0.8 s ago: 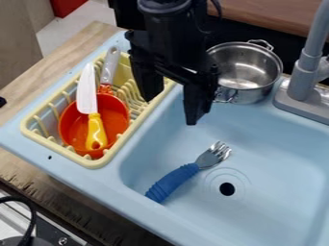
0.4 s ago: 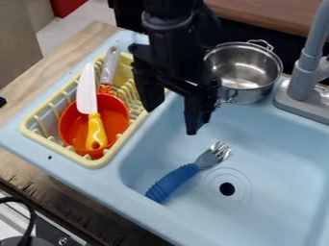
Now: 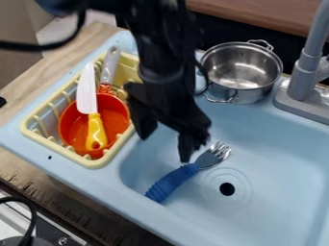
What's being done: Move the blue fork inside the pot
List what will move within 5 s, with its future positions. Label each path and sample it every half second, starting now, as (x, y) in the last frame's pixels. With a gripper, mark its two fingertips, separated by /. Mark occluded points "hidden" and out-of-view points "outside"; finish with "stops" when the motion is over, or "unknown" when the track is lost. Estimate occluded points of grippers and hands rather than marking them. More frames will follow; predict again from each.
blue-handled fork: (186, 172) (186, 172) (186, 172) (186, 172) (184, 166) (183, 158) (194, 139) (207, 107) (221, 76) (228, 67) (232, 74)
black robot gripper: (143, 139)/(184, 162) (157, 154)/(196, 178) (169, 164)/(201, 187) (176, 169)/(197, 184) (174, 167)/(192, 180) (171, 162)/(189, 174) (181, 141)/(201, 152) (197, 106)/(219, 114) (213, 70)/(237, 75) (220, 61)/(244, 64) (224, 69)/(246, 72)

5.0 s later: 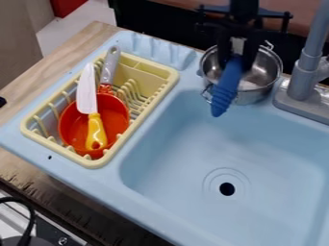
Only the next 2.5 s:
blue-handled fork: (232, 74) (234, 77) (235, 82) stops
black robot gripper: (224, 69)/(246, 72) (221, 69)/(254, 74) (215, 67)/(265, 73) (216, 67)/(265, 73) (209, 70)/(259, 78) (202, 73)/(252, 83)

